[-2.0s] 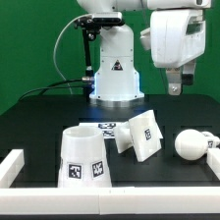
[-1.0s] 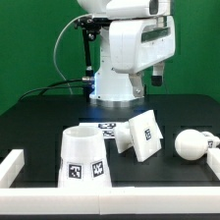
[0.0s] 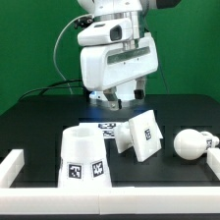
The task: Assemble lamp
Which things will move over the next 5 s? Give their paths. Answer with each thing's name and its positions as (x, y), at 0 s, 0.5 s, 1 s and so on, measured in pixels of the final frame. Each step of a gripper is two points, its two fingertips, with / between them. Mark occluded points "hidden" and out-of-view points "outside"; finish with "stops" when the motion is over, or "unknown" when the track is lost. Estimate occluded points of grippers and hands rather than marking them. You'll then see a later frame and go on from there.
white lamp base: (139, 136) (139, 136) (139, 136) (138, 136) (135, 136) (130, 135) (126, 131) (125, 127) (126, 127) (133, 126) (135, 125)
white light bulb: (194, 144) (191, 142) (187, 141) (184, 139) (184, 139) (185, 140) (186, 140) (187, 141) stops
gripper: (118, 108)/(138, 99) (113, 120)/(133, 113) (115, 135)/(134, 126) (117, 143)/(134, 133) (121, 140)/(130, 135) (118, 140)/(126, 136) (113, 135)/(119, 132) (113, 134)/(119, 131) (115, 132)/(119, 129) (118, 132)/(118, 129) (130, 132)/(124, 129)

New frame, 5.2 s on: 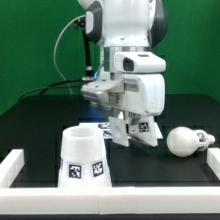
white lamp base: (134, 125) (124, 124) (115, 124) (119, 127) (120, 130) stops
gripper: (130, 133)/(122, 129) (128, 132)/(113, 130) (122, 131)/(107, 130) (126, 135)/(111, 134) (132, 137)/(105, 135) (134, 130)/(100, 127) (131, 117)/(95, 113) (143, 115)/(116, 112) (153, 114)/(144, 112) (149, 114)/(152, 112) (129, 113)/(156, 111)

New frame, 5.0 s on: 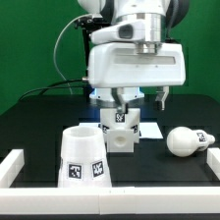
gripper: (129, 113)/(156, 111) (119, 114)/(155, 110) (110, 120)/(148, 118) (110, 121)/(148, 118) (120, 124)/(156, 122) (111, 123)/(146, 118) (114, 127)/(149, 122) (111, 128)/(146, 124) (111, 128)/(146, 124) (109, 127)/(143, 125) (102, 131)/(136, 130)

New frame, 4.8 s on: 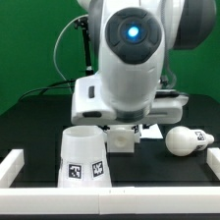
white lamp base: (121, 130) (121, 131) (121, 131) (121, 131) (121, 131) (121, 131) (121, 131) (123, 129) (129, 107) (138, 108) (160, 115)
gripper: (108, 127)/(143, 126) (101, 132)/(135, 131) (103, 134)/(137, 134) (103, 136)/(137, 136) (105, 139)/(139, 138) (104, 143)/(138, 142) (108, 143)/(133, 143) (108, 143)/(134, 142) (116, 110)/(144, 108) (122, 110)/(151, 107) (140, 110)/(172, 107)

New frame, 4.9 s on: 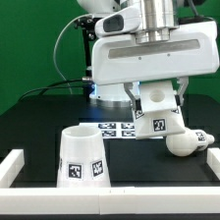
white lamp base: (158, 112) (169, 127) (179, 141) (190, 155) (194, 164) (198, 168) (201, 170) (195, 173) stops
gripper: (141, 109)/(173, 105) (139, 113)/(172, 111) (167, 141)/(200, 138) (170, 143)/(203, 140) (178, 159)/(212, 156) (176, 161)/(211, 157) (184, 166)/(218, 162) (180, 167)/outside (178, 156)/outside (177, 138)/outside (177, 133)/outside

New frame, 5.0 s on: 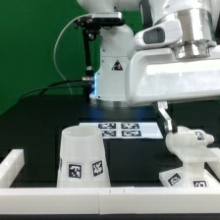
gripper: (177, 133)/outside (171, 114)/(218, 108) (168, 116)/(214, 109) (173, 123)/(209, 117) (162, 119)/(196, 118) (148, 120)/(180, 122) (156, 123)/(187, 128) (160, 123)/(188, 129) (159, 125)/(186, 131) (162, 127)/(187, 134) (163, 128)/(187, 135)

